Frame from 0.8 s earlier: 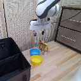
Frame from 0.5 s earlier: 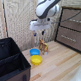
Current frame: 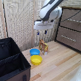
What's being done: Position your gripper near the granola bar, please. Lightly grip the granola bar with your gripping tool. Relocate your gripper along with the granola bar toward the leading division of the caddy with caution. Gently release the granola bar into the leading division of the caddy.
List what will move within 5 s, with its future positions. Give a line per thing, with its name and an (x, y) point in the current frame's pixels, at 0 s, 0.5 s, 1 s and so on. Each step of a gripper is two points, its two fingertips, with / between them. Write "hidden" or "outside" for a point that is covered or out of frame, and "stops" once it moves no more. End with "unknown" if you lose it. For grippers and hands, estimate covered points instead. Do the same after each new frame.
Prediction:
yellow granola bar box: (44, 47) (44, 47) (44, 47) (44, 47) (44, 47) (44, 47) (45, 46) (46, 36) (46, 28) (45, 22) (42, 21)
gripper: (46, 34)/(39, 34) (48, 36)/(42, 37) (48, 40)/(41, 41) (49, 44)/(43, 45) (49, 45)/(43, 46) (46, 46)/(43, 46) (46, 44)/(44, 44) (46, 35)/(45, 35) (46, 27)/(44, 27) (45, 20)/(43, 20) (44, 19)/(41, 19)

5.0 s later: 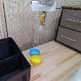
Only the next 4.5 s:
yellow granola bar box: (42, 21) (38, 23) (34, 26) (28, 30) (23, 34) (16, 39) (9, 47) (7, 56) (9, 64) (11, 69)
gripper: (44, 19)/(41, 19) (41, 20)/(39, 20) (35, 24)/(33, 24) (30, 27)/(28, 26) (25, 31)/(23, 30) (20, 35)/(18, 35) (12, 42)/(10, 41) (8, 51)/(6, 50) (11, 63)/(9, 62) unknown

